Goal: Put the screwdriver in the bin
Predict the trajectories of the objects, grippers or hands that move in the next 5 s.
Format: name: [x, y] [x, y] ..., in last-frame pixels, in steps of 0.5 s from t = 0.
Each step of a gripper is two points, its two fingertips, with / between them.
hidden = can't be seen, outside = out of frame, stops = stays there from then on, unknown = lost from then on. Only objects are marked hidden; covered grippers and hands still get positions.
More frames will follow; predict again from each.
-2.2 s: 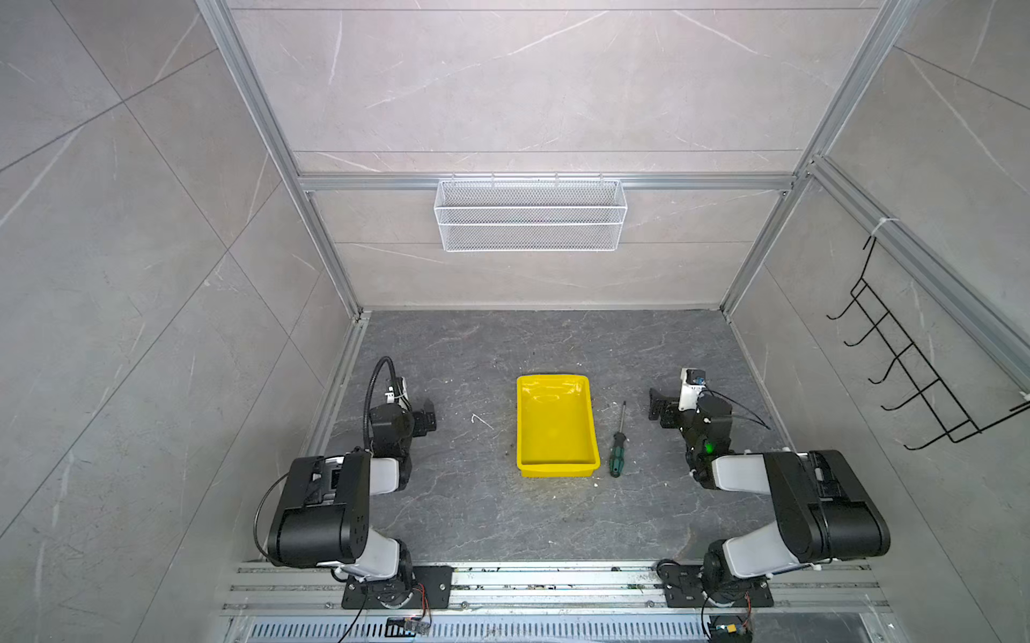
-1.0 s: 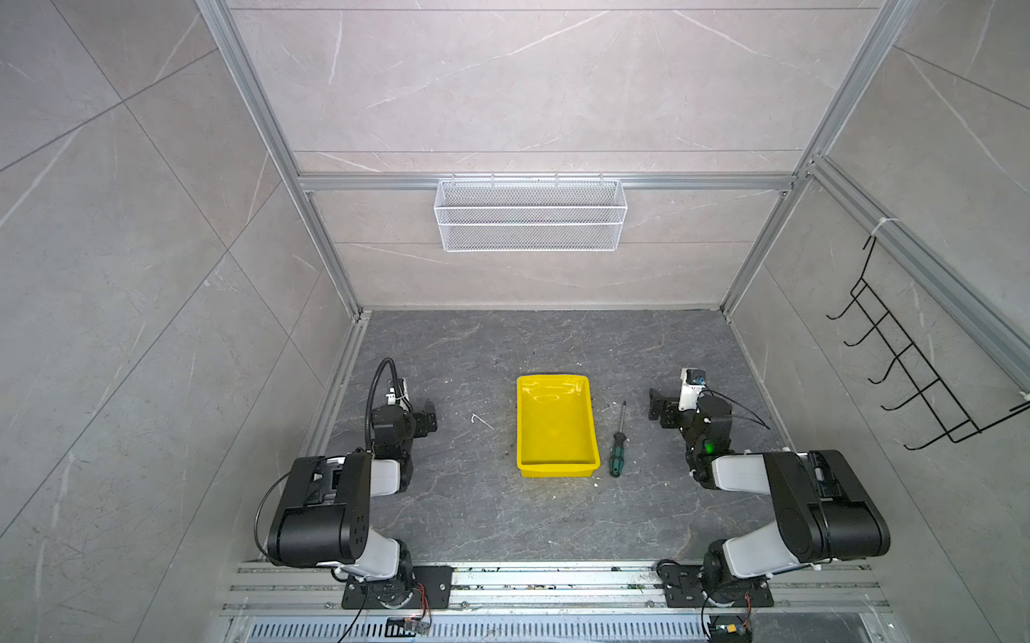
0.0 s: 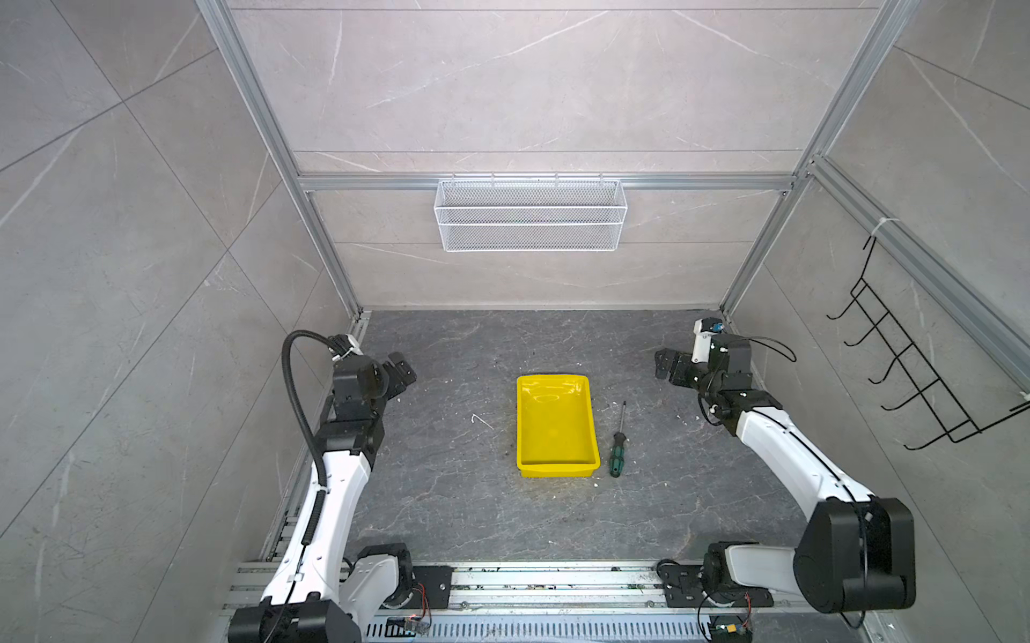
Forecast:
green-handled screwdriver: [618, 442] [618, 442] [618, 442] [618, 442] [618, 442] [618, 442] [618, 443] [619, 439] [613, 428] [590, 419] [566, 422]
left gripper: [414, 378]/[399, 355] [452, 378]/[441, 357] [464, 394]/[456, 373] stops
right gripper: [657, 373]/[658, 352] [642, 410]/[649, 389] [617, 445]/[622, 423] [610, 444]/[614, 424] [606, 442]/[614, 424] [605, 444]/[618, 428] [609, 440]/[620, 432] [612, 435]/[622, 431] [605, 423]/[617, 420] [582, 414]/[593, 411] [557, 417]/[568, 413]

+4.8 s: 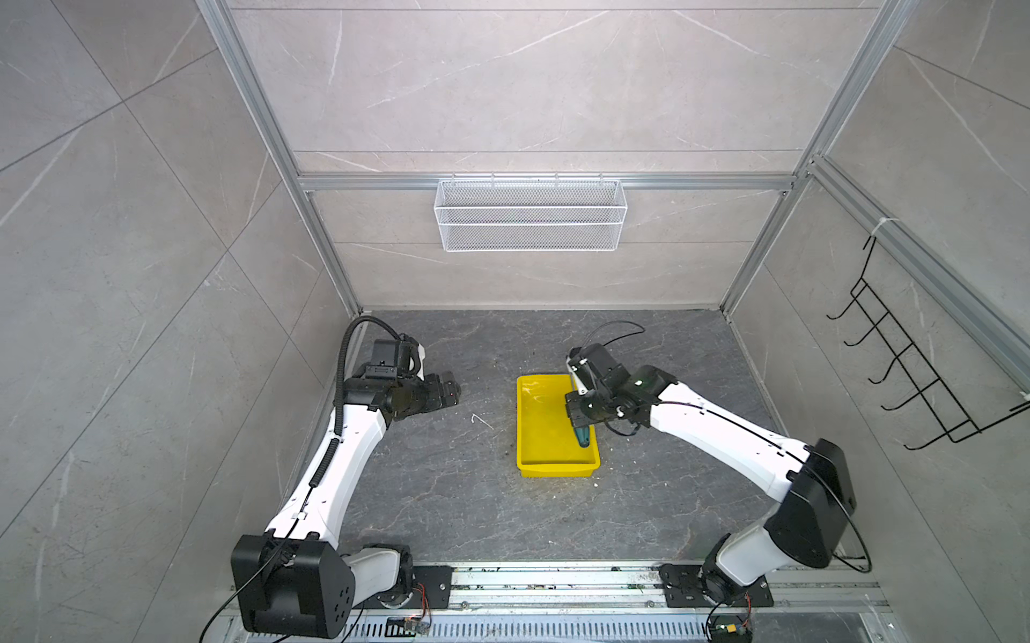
green-handled screwdriver: [576, 413] [551, 434] [543, 434] [542, 427] [551, 423] [558, 423] stops
left gripper: [459, 395]/[451, 375] [459, 395]/[451, 375] [459, 395]/[451, 375] [459, 395]/[451, 375] [458, 396]/[450, 375] [456, 397]/[449, 375] [451, 397]/[444, 374] [432, 395]/[423, 372] [435, 402]/[429, 381] [430, 417]/[422, 393] [425, 430]/[417, 406]
right gripper: [568, 408]/[579, 405] [541, 429]/[552, 425] [533, 431]/[544, 424] [533, 422]/[544, 417] [539, 420]/[551, 413] [542, 424]/[555, 413] [549, 417]/[558, 403] [587, 390]/[584, 367] [616, 387]/[613, 362] [624, 387]/[622, 362] [636, 390]/[638, 362]

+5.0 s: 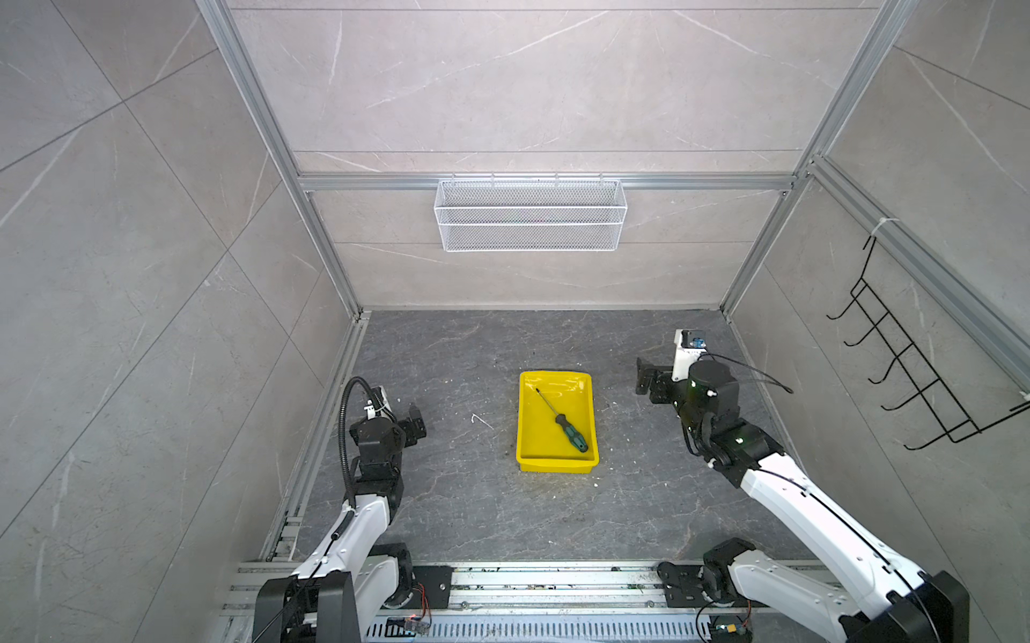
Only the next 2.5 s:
right gripper: [637, 391]/[639, 362] [641, 426]/[642, 400] [655, 420]/[658, 395] stops

